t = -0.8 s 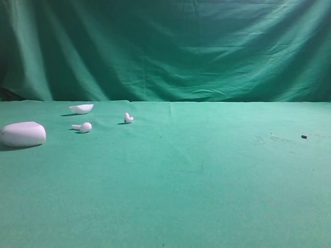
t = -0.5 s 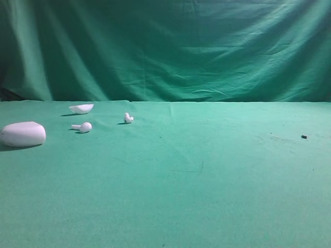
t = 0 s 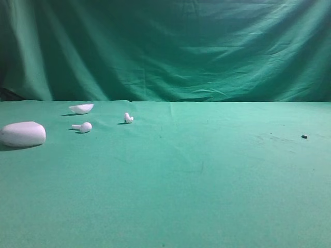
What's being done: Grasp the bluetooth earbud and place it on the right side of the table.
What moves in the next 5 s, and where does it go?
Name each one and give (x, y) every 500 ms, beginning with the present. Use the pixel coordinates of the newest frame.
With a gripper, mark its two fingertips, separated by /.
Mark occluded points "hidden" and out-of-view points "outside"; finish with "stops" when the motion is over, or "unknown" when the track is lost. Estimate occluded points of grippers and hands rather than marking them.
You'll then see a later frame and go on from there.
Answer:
white bluetooth earbud: (128, 118) (128, 118) (128, 118) (128, 118) (128, 118) (129, 118) (130, 118) (131, 117) (133, 106) hidden hidden
black robot gripper: outside outside outside outside outside (128, 87)/(152, 89) (127, 100)/(146, 101) (127, 113)/(140, 113) (128, 108)/(138, 108) outside outside

